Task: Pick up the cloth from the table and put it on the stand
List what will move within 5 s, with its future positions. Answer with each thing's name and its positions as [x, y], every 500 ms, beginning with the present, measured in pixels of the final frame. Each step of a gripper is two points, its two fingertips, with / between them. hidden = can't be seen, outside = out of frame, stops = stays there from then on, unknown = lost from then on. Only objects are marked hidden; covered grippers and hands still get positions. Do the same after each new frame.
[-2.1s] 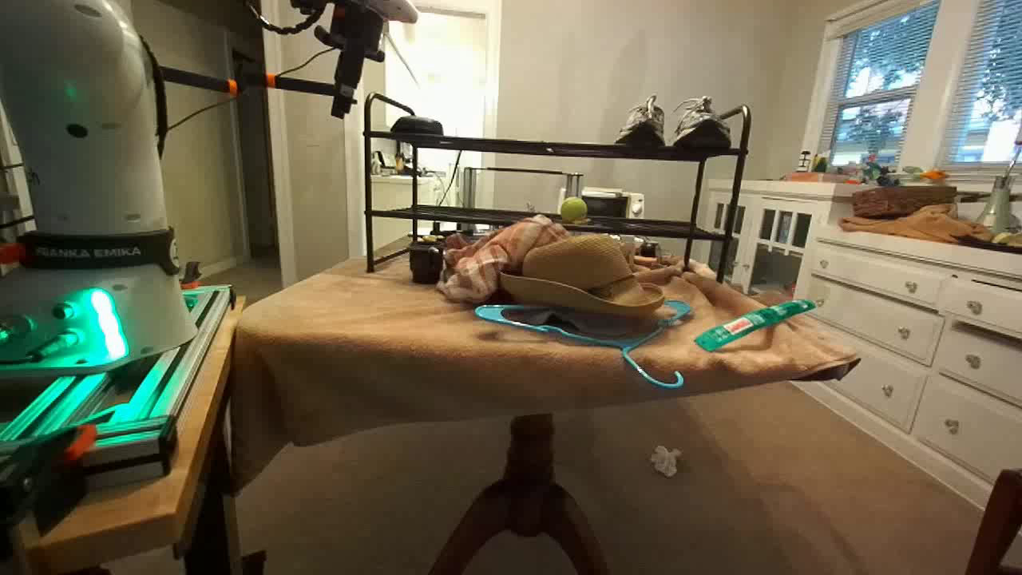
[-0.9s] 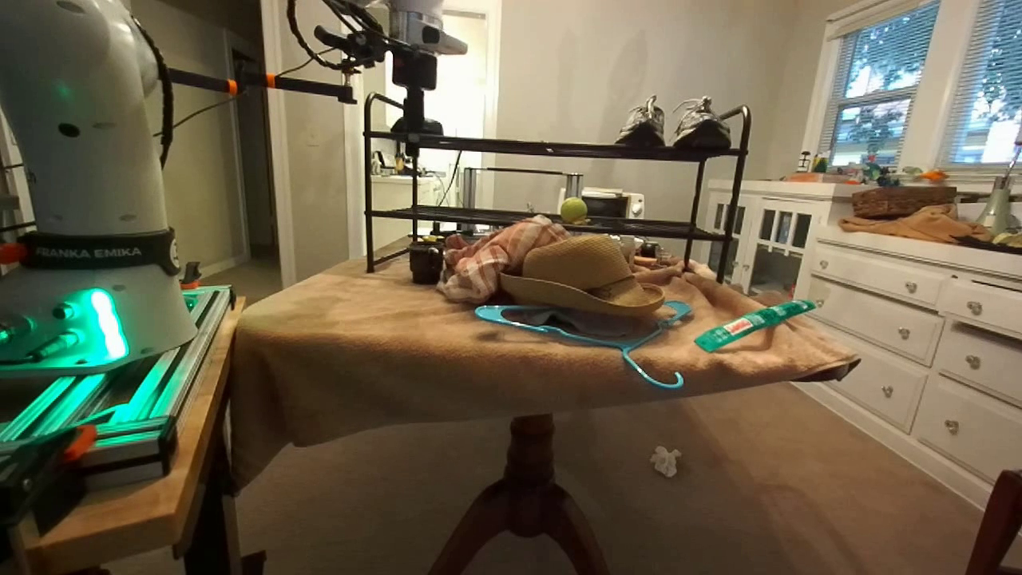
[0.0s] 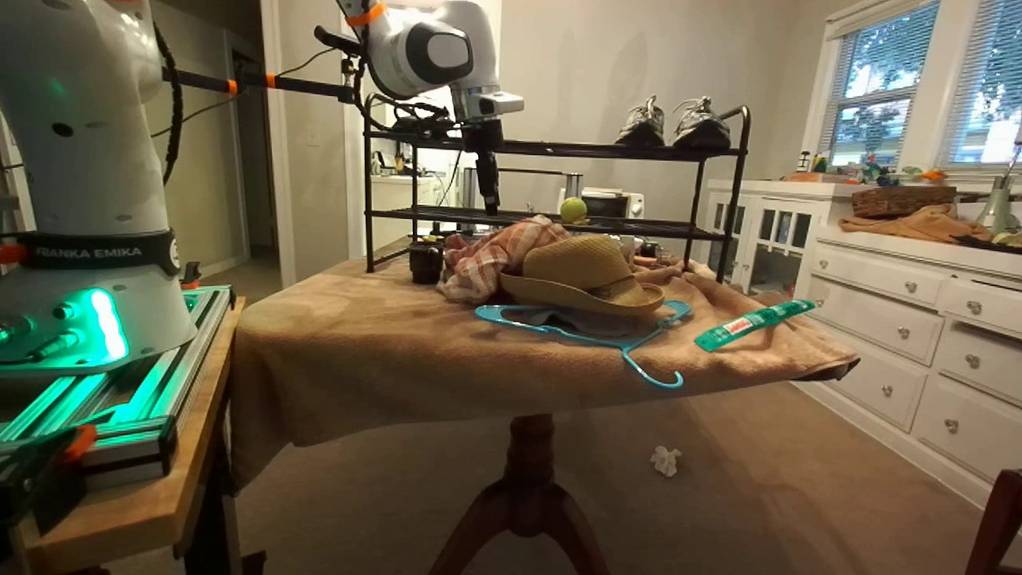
pink striped cloth: [503, 260] [503, 260] [503, 261] [505, 261] [511, 257] [533, 240] [565, 195] [589, 144] [583, 101] [550, 90] [539, 103]
gripper: [493, 215]/[494, 207] [500, 217]/[501, 207] [510, 235]/[510, 224] [518, 249]/[517, 245] [529, 234]/[529, 233] [548, 203]/[548, 202] [573, 136]/[573, 134] [583, 72]/[583, 70] [579, 13]/[578, 11] [537, 9]/[536, 7] [514, 47]/[513, 45]

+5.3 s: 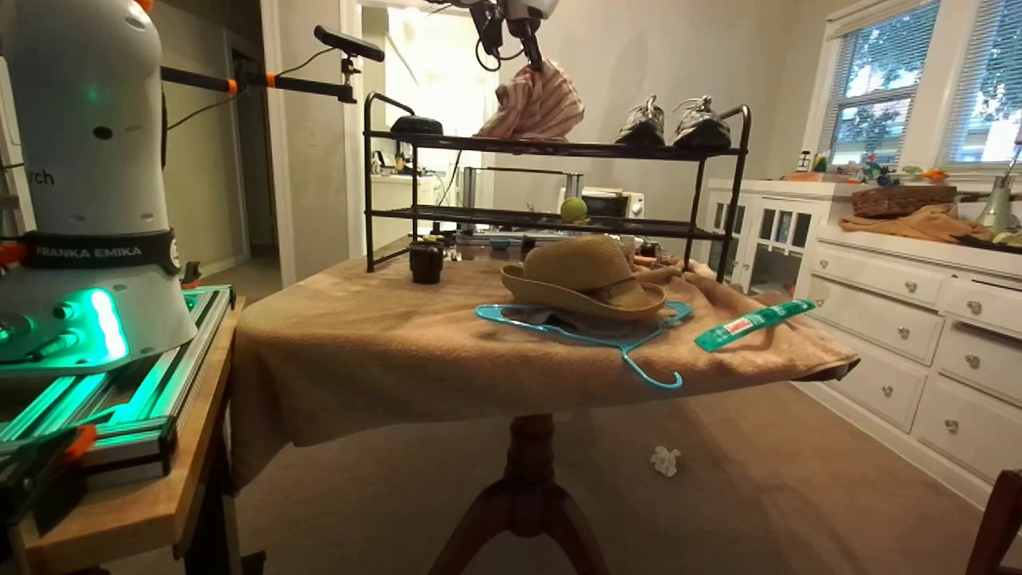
gripper: [536, 73]/[535, 71] [542, 99]/[541, 97] [545, 99]/[541, 84] [571, 74]/[559, 48] [572, 100]/[556, 85] [550, 121]/[532, 109] [537, 130]/[516, 119] [530, 137]/[508, 127] [534, 144]/[514, 136] [533, 149]/[517, 143] [531, 146]/[525, 144]

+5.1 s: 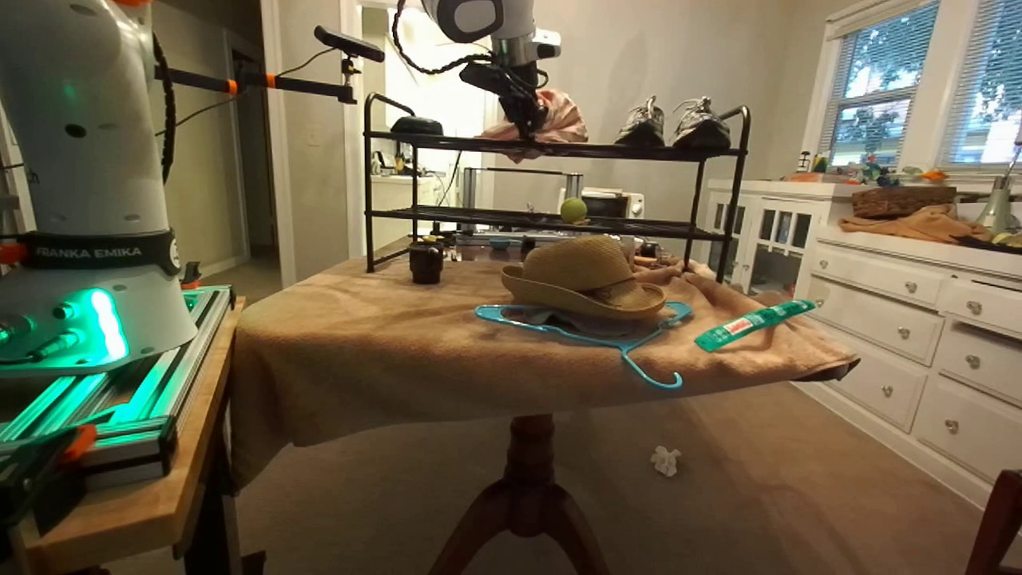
pink striped cloth: [537, 123] [536, 123] [535, 121] [541, 134] [547, 146] [553, 158] [559, 158] [567, 154] [564, 168] [561, 181] [559, 184]
gripper: [530, 145]/[525, 143] [527, 135]/[527, 134] [540, 79]/[540, 79] [555, 18]/[554, 18] [578, 1]/[577, 0] [584, 7]/[584, 6] [591, 19]/[590, 18] [600, 24]/[600, 24] [578, 93]/[578, 92] [551, 175]/[552, 174] [541, 211]/[542, 210]

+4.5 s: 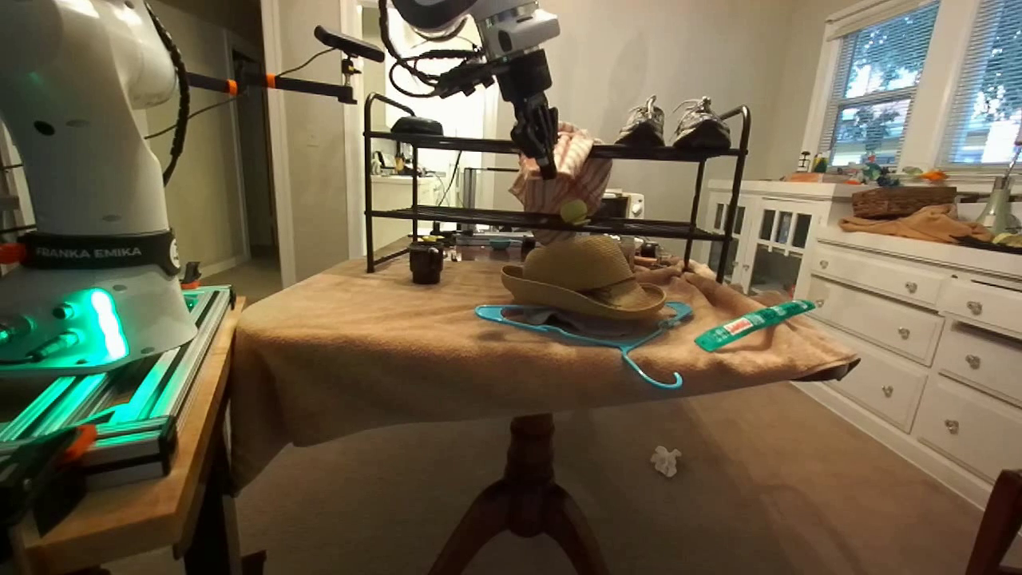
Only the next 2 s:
gripper: [550, 178]/[551, 178] [541, 212]/[542, 211] [538, 224]/[539, 223] [582, 156]/[588, 148] [562, 60]/[563, 46]

